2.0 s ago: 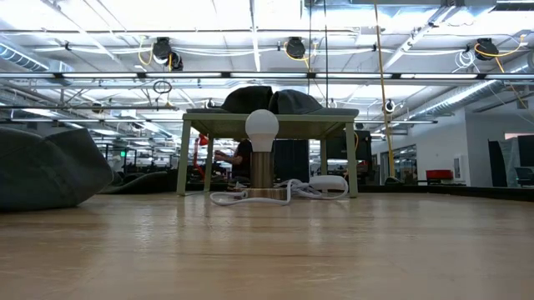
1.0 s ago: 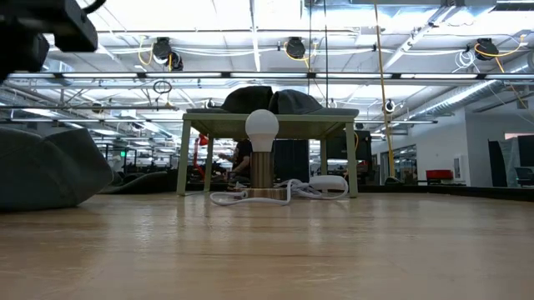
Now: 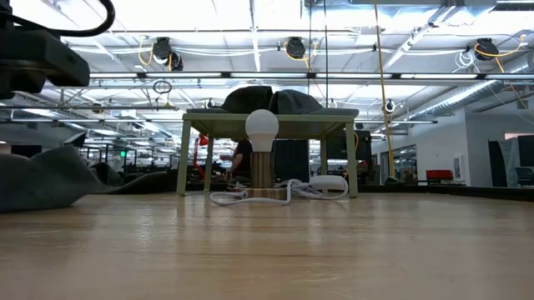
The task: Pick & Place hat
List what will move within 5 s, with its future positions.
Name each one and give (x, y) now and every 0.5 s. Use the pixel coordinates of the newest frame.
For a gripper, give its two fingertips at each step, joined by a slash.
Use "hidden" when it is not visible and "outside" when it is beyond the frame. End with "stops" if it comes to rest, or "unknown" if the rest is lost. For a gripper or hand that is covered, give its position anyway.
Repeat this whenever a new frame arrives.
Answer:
gray baseball cap: (35, 181) (62, 143) (134, 70) (159, 24) (156, 9) hidden hidden hidden hidden hidden hidden
robot's left gripper: outside (42, 102)/(44, 102) (130, 27)/(131, 26) outside outside outside outside outside outside outside outside

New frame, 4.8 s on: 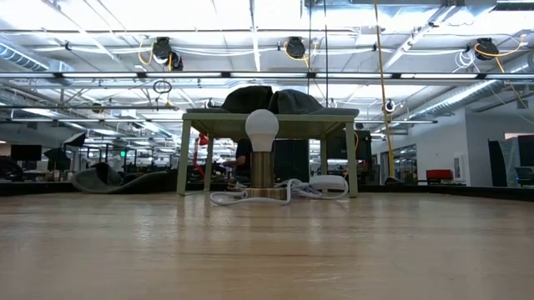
gray baseball cap: hidden hidden (327, 5) (322, 20) (323, 35) (325, 39) (319, 34) (318, 17) (319, 11) (319, 10) (322, 14)
robot's left gripper: outside outside outside outside outside outside outside (264, 9)/outside (270, 1)/outside outside outside
robot's right gripper: outside outside outside (352, 6)/(352, 7) (362, 36)/(361, 36) (363, 37)/(362, 37) (359, 34)/(359, 35) (359, 11)/(359, 12) (358, 3)/(358, 4) stops

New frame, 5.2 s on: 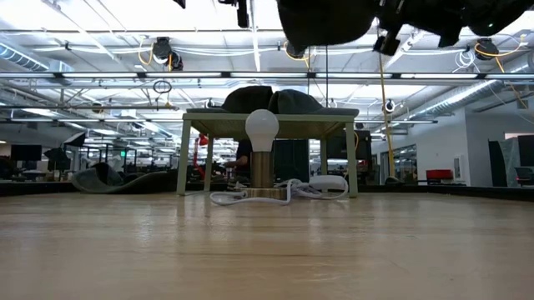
gray baseball cap: (324, 17) (256, 27) (307, 30) (305, 43) (321, 71) (325, 88) (319, 92) (310, 92) stops
robot's left gripper: outside outside outside outside (322, 26)/(322, 26) (311, 55)/(311, 55) (292, 66)/(292, 66) (272, 86)/(272, 86) (268, 90)/(272, 86) (265, 92)/(275, 83) (255, 77)/(266, 66)

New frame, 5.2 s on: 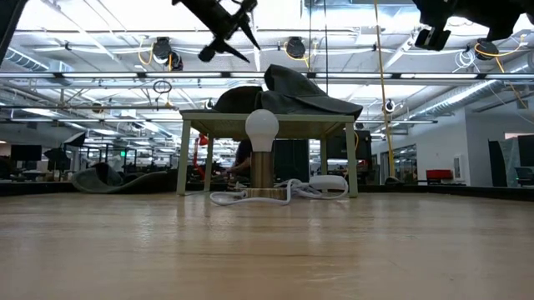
robot's left gripper: (249, 64)/(259, 52) (209, 52)/(218, 42) (164, 49)/(173, 44) (164, 43)/(172, 42) (122, 90)/(131, 95) (104, 122)/(121, 134) (108, 137)/(128, 147) (117, 144)/(135, 156) (112, 160)/(131, 172) (109, 170)/(127, 182) (110, 178)/(116, 182)
robot's right gripper: outside outside outside outside outside outside outside/(388, 1) outside/(384, 5) outside/(384, 5) outside/(383, 6) outside/(381, 9)

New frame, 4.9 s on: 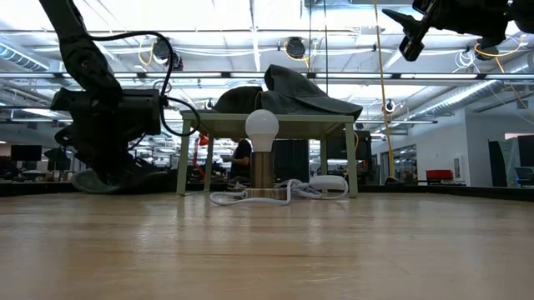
flattened gray baseball cap: (122, 180) (122, 180) (123, 180) (124, 181) (124, 181) (124, 181) (124, 181) (124, 181) (125, 180) (129, 178) (135, 151)
robot's left gripper: (109, 175)/(119, 182) (112, 180)/(114, 181) (126, 178)/(131, 180) (136, 160)/(138, 161) (83, 171)/(86, 173) (71, 167)/(78, 168) (60, 169)/(77, 171) (69, 172)/(92, 174) (82, 188)/(104, 186) (96, 184)/(98, 183) (113, 148)/(114, 148)

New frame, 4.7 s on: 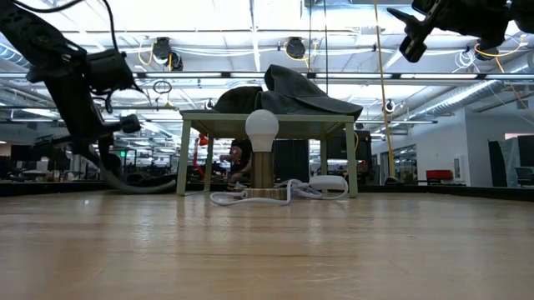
flattened gray baseball cap: (130, 176) (138, 134) (154, 80) (175, 31) (198, 11) (249, 0) hidden hidden hidden hidden hidden
robot's left gripper: (106, 171)/(107, 171) (117, 129)/(118, 128) (138, 65)/(139, 65) (148, 20)/(148, 20) (170, 1)/(170, 0) outside outside outside outside outside outside
robot's right gripper: outside/(386, 8) outside/(386, 14) (382, 5)/(376, 26) (369, 8)/(367, 28) outside/(352, 6) outside/(336, 3) outside outside outside outside outside

